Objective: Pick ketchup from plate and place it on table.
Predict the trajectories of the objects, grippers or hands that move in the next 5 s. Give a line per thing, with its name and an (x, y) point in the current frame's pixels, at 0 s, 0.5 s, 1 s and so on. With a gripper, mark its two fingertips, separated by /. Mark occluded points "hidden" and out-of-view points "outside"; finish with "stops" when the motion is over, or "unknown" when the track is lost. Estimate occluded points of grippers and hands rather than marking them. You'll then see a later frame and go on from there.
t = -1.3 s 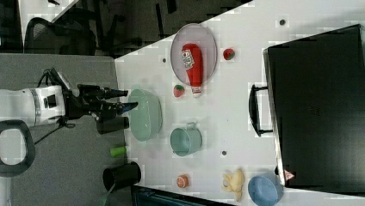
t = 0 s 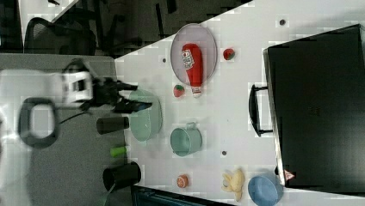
red ketchup bottle: (193, 67) (193, 67) (193, 67) (192, 67) (189, 66) (186, 65) (179, 70) (167, 83) (155, 96) (188, 117) (214, 126)
black robot gripper: (138, 87)/(152, 104) (179, 84)/(177, 90) (194, 72)/(185, 75) (197, 64)/(186, 67) (196, 64)/(185, 67) (195, 65)/(185, 67) (191, 71)/(180, 73) (181, 85)/(170, 89) (171, 100)/(159, 105) (202, 121)/(190, 123) (227, 129)/(215, 130)

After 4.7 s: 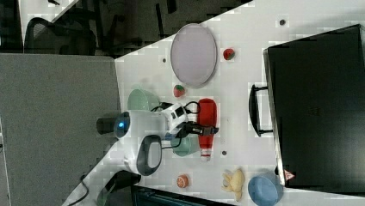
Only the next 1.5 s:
red ketchup bottle: (206, 126) (217, 126) (220, 127) (223, 128)
black robot gripper: (218, 130)/(206, 131) (212, 127)/(203, 130) (167, 120)/(168, 131) (121, 112)/(133, 132)

